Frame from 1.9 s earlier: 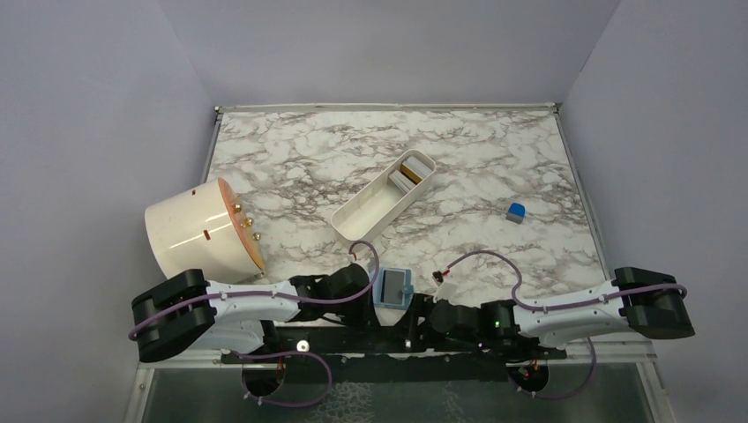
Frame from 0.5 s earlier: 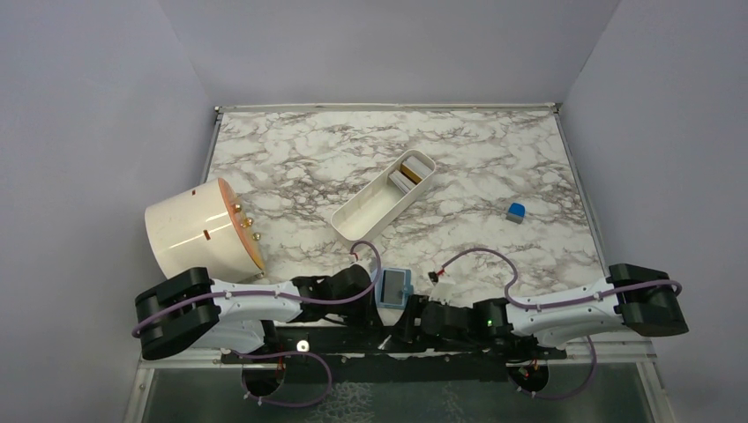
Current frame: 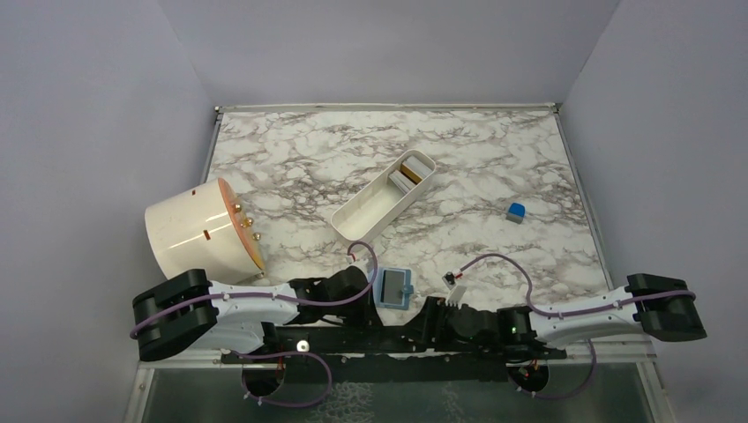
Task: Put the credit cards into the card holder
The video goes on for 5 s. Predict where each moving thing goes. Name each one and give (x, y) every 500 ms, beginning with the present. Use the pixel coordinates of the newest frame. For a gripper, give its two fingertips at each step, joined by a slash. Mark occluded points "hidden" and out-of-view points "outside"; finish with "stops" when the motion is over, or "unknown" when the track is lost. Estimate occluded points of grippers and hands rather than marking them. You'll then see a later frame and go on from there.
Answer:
black credit card with chip: (395, 335) (393, 335) (390, 335) (392, 331) (394, 326) (396, 322) (399, 317) (399, 313) stops
robot's right gripper: (399, 328)/(415, 328) (398, 326)/(413, 326) (397, 322)/(412, 320) (394, 311)/(408, 309) (386, 305)/(401, 302) (373, 292)/(391, 286) (383, 286)/(402, 285) (406, 306)/(426, 307) (395, 304)/(413, 306) (402, 306)/(414, 309) (403, 301)/(418, 307)

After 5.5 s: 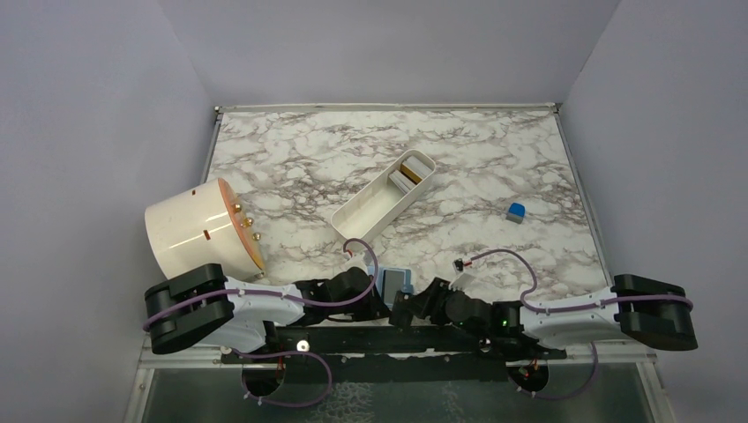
black credit card with chip: (402, 310) (400, 309) (397, 301) (394, 283) (394, 278) (395, 283) (395, 287) (394, 289) stops
robot's left gripper: (389, 313)/(389, 313) (388, 312)/(388, 312) (359, 299)/(373, 298) (336, 278)/(349, 276) (345, 286)/(352, 285) (353, 294)/(353, 294) (354, 300)/(354, 300) (355, 301)/(355, 301) (355, 302)/(355, 302) stops
robot's right gripper: (404, 301)/(414, 304) (407, 302)/(407, 302) (404, 295)/(405, 295) (397, 275)/(397, 275) (397, 271)/(398, 271) (398, 276)/(399, 276) (401, 278)/(401, 278) (399, 284)/(400, 284) stops

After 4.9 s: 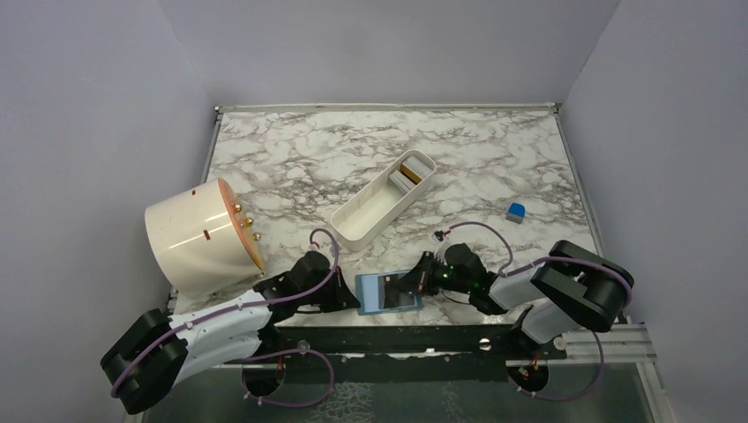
black credit card with chip: (390, 291) (381, 291) (379, 291) stops
robot's left gripper: (360, 304)/(360, 304) (362, 305)/(362, 305) (362, 304)/(362, 304) (362, 304)/(362, 304) (362, 303)/(362, 303) (362, 303)/(362, 303) (360, 302)/(360, 302) (354, 290)/(366, 289) (360, 284)/(375, 282) (361, 284)/(375, 283) (366, 283)/(380, 281)

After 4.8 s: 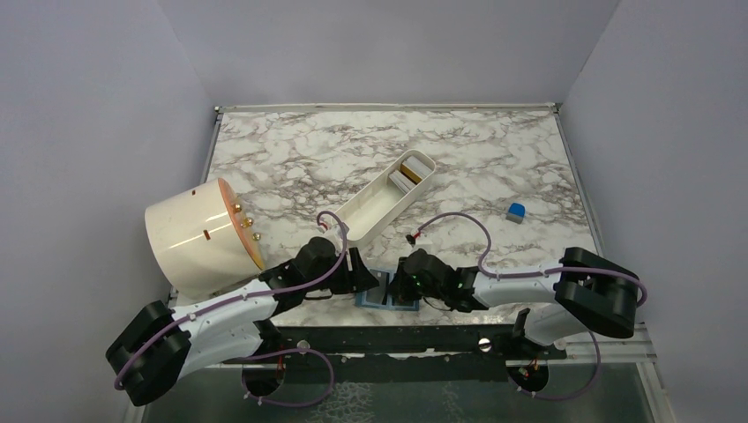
black credit card with chip: (375, 287) (375, 287) (377, 287) (378, 285) (381, 287) (398, 289) stops
robot's left gripper: (364, 283)/(378, 282) (368, 282)/(381, 280) (372, 284)/(383, 282) (375, 284)/(384, 283) (378, 283)/(387, 281) (386, 286)/(396, 285) (397, 284)/(410, 284) (369, 274)/(394, 276) (352, 277)/(380, 282) (344, 268)/(372, 274) (335, 261)/(364, 266)
robot's right gripper: (387, 289)/(390, 289) (387, 290)/(389, 289) (386, 290)/(389, 289) (385, 289)/(389, 289) (395, 286)/(399, 285) (416, 283)/(422, 282) (422, 270)/(434, 270) (408, 245)/(424, 241) (395, 193)/(415, 188) (381, 177)/(398, 168) (388, 183)/(403, 173)

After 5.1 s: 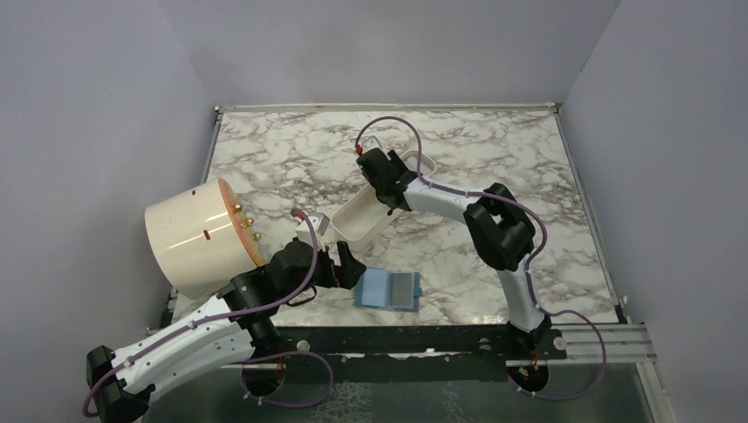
robot's right gripper: (392, 183)/(406, 174) (399, 179)/(407, 173) (398, 175)/(405, 170) (400, 171)/(401, 170) (391, 176)/(401, 168) (391, 177)/(403, 168) (388, 180)/(403, 169) (394, 186)/(407, 175) (399, 181)/(406, 175) stops

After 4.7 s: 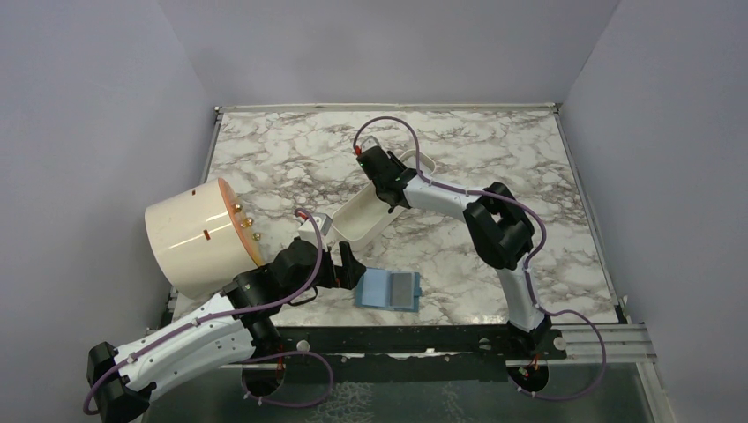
plain black credit card: hidden hidden hidden hidden hidden (395, 192) (399, 248) (399, 282) stops
robot's left gripper: (334, 262)/(364, 267) (334, 262)/(364, 267) (334, 262)/(364, 267) (335, 263)/(365, 268) (338, 269)/(366, 273) (345, 277)/(366, 280) (352, 287)/(358, 288) (359, 300)/(363, 300) stops
robot's right gripper: (399, 179)/(407, 173) (400, 176)/(405, 172) (401, 173)/(402, 172) (399, 175)/(400, 175) (395, 171)/(396, 170) (395, 182)/(396, 181) (404, 242)/(405, 242) (404, 273)/(404, 273) stops

